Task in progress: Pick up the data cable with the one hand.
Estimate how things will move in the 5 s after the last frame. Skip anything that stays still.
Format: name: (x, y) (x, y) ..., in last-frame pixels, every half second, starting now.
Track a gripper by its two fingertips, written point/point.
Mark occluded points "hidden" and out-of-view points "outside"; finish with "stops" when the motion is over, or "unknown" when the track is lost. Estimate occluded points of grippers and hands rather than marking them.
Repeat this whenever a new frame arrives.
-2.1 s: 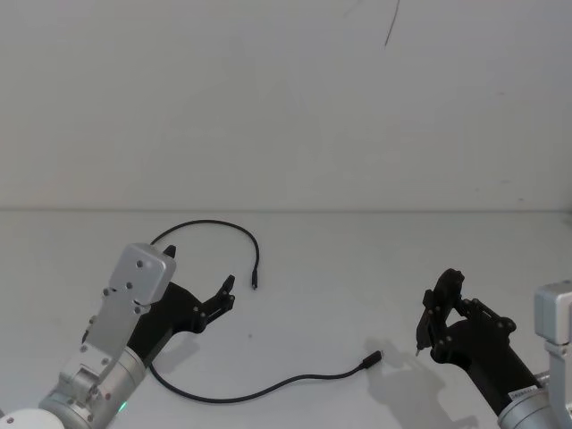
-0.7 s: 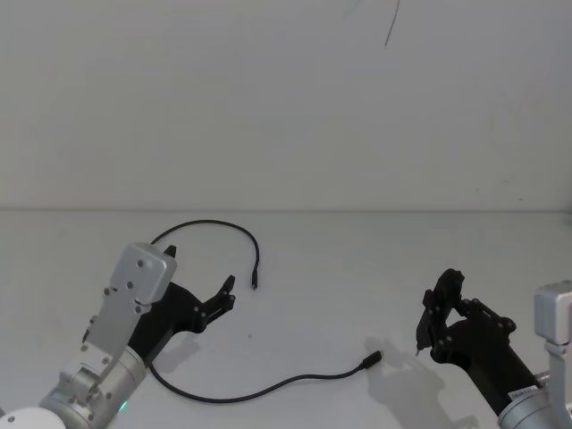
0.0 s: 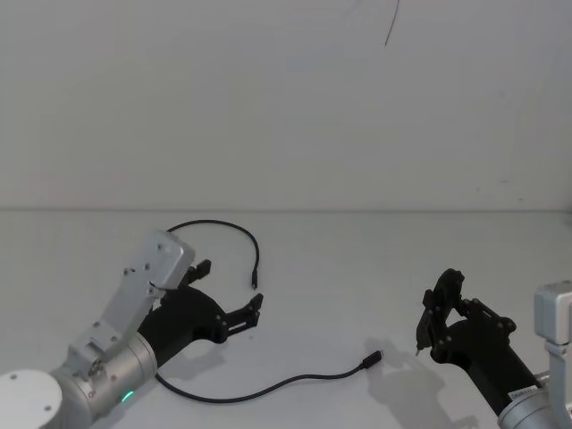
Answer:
robot's left gripper: (212, 262)/(261, 297) (235, 290)/(275, 327) (263, 305)/(294, 346) (280, 304)/(305, 354) (290, 317)/(312, 371) (293, 332)/(315, 385) (291, 337)/(316, 387) (296, 347)/(312, 378) (299, 358)/(304, 367) (300, 361)/(302, 364) (312, 352)/(313, 355)
robot's right gripper: (431, 296)/(447, 292) (431, 296)/(447, 292) (431, 296)/(447, 292) (431, 296)/(447, 292) (431, 296)/(447, 292) (431, 296)/(447, 292) (431, 296)/(447, 292) (431, 296)/(447, 292) (431, 296)/(447, 292) (431, 296)/(447, 292) (438, 286)/(455, 282)

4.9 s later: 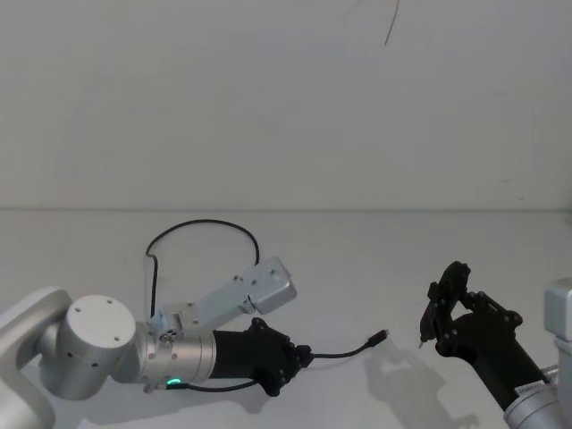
black soldering iron: (444, 301) (451, 291) (448, 287) (446, 284) (445, 281) (442, 277) (436, 279) (432, 281) (428, 283) stops
robot's right gripper: (436, 289)/(452, 285) (444, 279)/(461, 275) (441, 274)/(458, 271) (429, 272)/(446, 268) (439, 267)/(456, 264) (438, 264)/(455, 261) (431, 265)/(448, 263) (427, 271)/(443, 269) (423, 271)/(439, 269) stops

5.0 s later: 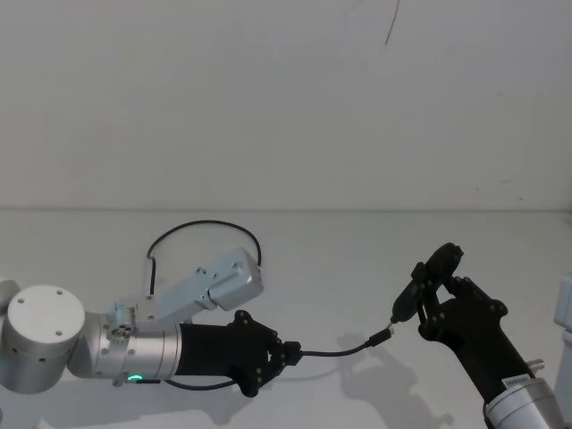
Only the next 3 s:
black data cable: (248, 305) (249, 309) (249, 314) stops
black soldering iron: (425, 282) (427, 287) (428, 292) (430, 297) (435, 303) (439, 308) (439, 308)
robot's left gripper: (301, 351)/(302, 355) (301, 351)/(302, 355) (301, 345)/(306, 361) (297, 322)/(313, 366) (280, 291)/(311, 344) (254, 270)/(294, 317) (215, 254)/(264, 293)
robot's right gripper: (421, 270)/(437, 267) (421, 270)/(437, 267) (421, 270)/(437, 267) (423, 283)/(439, 280) (431, 296)/(447, 292) stops

